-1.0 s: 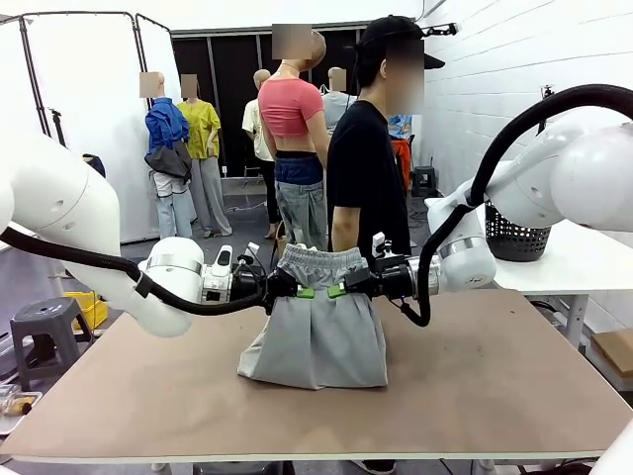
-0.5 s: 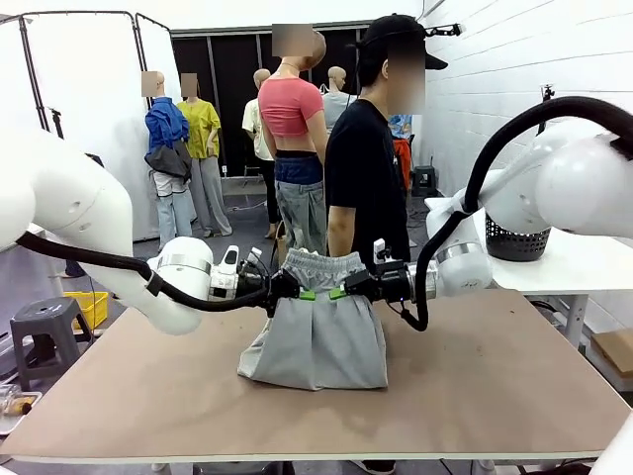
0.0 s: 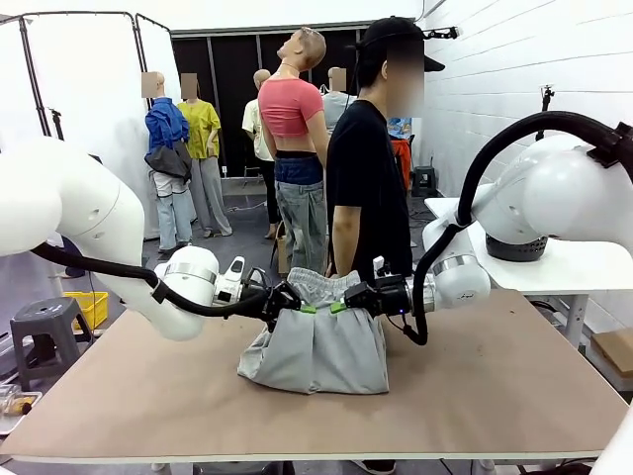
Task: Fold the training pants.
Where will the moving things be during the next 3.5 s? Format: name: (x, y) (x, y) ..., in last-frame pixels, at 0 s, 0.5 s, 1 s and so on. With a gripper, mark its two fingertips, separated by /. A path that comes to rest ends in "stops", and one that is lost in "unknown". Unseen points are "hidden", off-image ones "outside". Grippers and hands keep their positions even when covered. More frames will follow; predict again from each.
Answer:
robot's left gripper: (316, 313)/(315, 316) (314, 322)/(314, 325) (316, 319)/(315, 322) (309, 322)/(307, 327) (287, 313)/(279, 332) (274, 292)/(260, 320) (266, 282)/(249, 309) (267, 287)/(251, 314)
robot's right gripper: (330, 313)/(329, 310) (329, 322)/(328, 319) (331, 319)/(330, 316) (338, 321)/(336, 316) (372, 318)/(364, 300) (382, 307)/(371, 284) (385, 301)/(374, 280) (385, 303)/(374, 282)

